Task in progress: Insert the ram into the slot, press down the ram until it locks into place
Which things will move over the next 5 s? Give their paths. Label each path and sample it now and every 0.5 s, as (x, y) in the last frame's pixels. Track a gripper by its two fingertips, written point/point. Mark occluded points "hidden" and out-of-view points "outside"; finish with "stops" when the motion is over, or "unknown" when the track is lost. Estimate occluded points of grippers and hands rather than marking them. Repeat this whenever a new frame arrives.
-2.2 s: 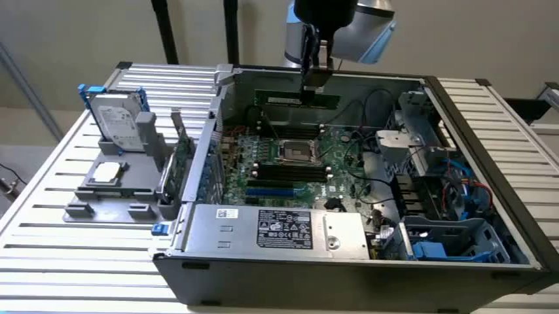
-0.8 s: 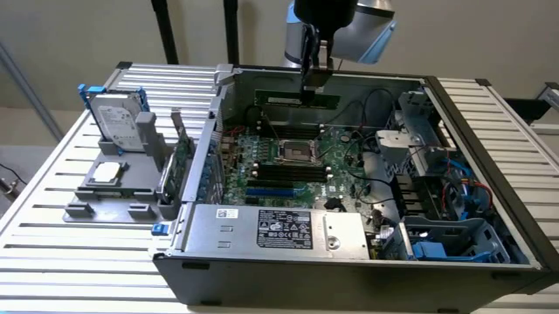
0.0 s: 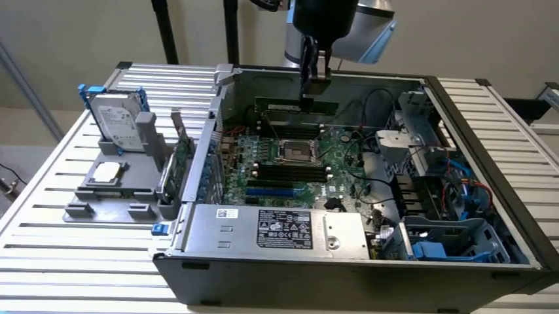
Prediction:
green RAM stick: (296, 106) (295, 111) (294, 116) (293, 120) (293, 124) (293, 128) (293, 132) (293, 136) (293, 140) (293, 143) (293, 148)
gripper: (309, 98)/(309, 99) (307, 103)/(307, 104) (306, 107)/(306, 108) (304, 111)/(305, 112) (303, 115)/(304, 116) (303, 119)/(303, 120) (303, 122)/(303, 123) (302, 126)/(302, 127) (301, 130)/(301, 131) (301, 134)/(301, 135) (301, 137)/(301, 138)

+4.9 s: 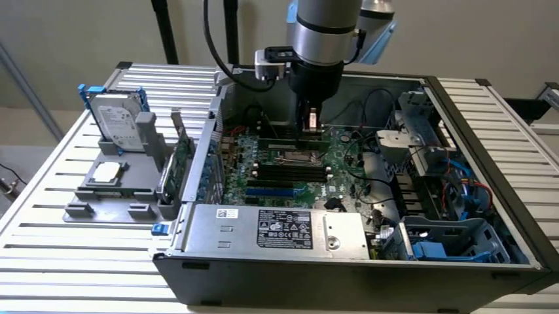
green RAM stick: (293, 147) (293, 152) (293, 155) (293, 158) (293, 161) (293, 163) stops
gripper: (301, 136)/(301, 137) (301, 140)/(301, 141) (300, 144)/(301, 145) (300, 148)/(300, 149) (300, 150)/(300, 151) (300, 151)/(300, 153) stops

